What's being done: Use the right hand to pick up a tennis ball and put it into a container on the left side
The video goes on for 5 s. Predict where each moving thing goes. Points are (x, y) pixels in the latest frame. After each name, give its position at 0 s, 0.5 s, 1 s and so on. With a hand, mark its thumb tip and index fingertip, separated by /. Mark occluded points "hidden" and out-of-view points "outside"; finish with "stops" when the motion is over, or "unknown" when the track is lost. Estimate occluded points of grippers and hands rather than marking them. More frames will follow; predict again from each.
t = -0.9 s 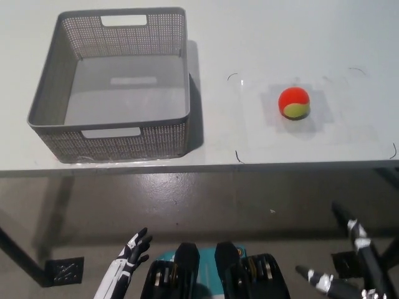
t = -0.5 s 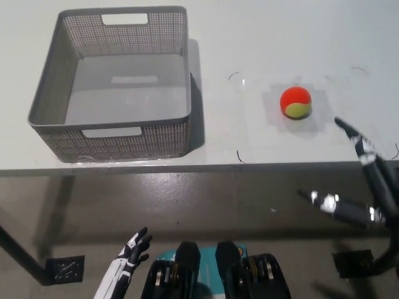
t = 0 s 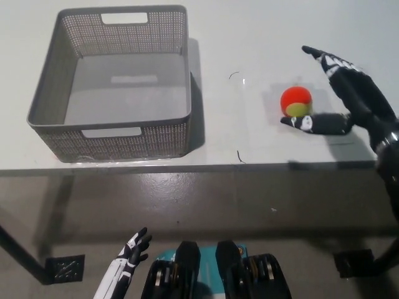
orange and yellow tennis ball: (296, 102) (296, 102) (296, 102) (296, 102) (296, 102) (296, 102) (296, 102) (296, 101) (300, 97) (297, 65) (269, 12)
left robot hand: (138, 247)/(146, 229) (138, 247)/(146, 229) (138, 247)/(146, 228) (138, 245)/(147, 227) (138, 244)/(147, 225) (138, 240)/(146, 221) (138, 240)/(146, 219) (138, 240)/(146, 219) (136, 235)/(143, 214) (134, 232)/(142, 211) (134, 232)/(142, 211)
right robot hand: (281, 120)/(303, 47) (281, 100)/(298, 42) (293, 105)/(312, 57) (286, 103)/(305, 57) (283, 115)/(301, 73) (291, 129)/(309, 89) (289, 126)/(305, 87) (288, 115)/(296, 85) (290, 107)/(297, 81) (286, 75)/(297, 48) (258, 22)/(273, 0)

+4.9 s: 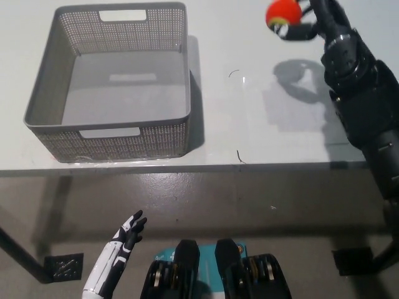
orange and yellow tennis ball: (284, 15) (212, 0) (135, 20) (131, 75) (133, 109) (116, 107) (108, 106) (102, 106) stops
left robot hand: (134, 232)/(142, 211) (134, 232)/(142, 211) (137, 234)/(144, 213) (138, 233)/(147, 212) (138, 232)/(148, 212) (140, 232)/(149, 211) (141, 234)/(150, 213) (141, 237)/(149, 217) stops
right robot hand: (272, 27)/(287, 0) (202, 2)/(216, 0) (124, 36)/(135, 1) (122, 88)/(126, 58) (108, 93)/(127, 40) (114, 62)/(135, 7) (171, 71)/(193, 6) (256, 185)/(282, 130) (291, 248)/(320, 198) (291, 259)/(319, 212) (290, 259)/(317, 211)

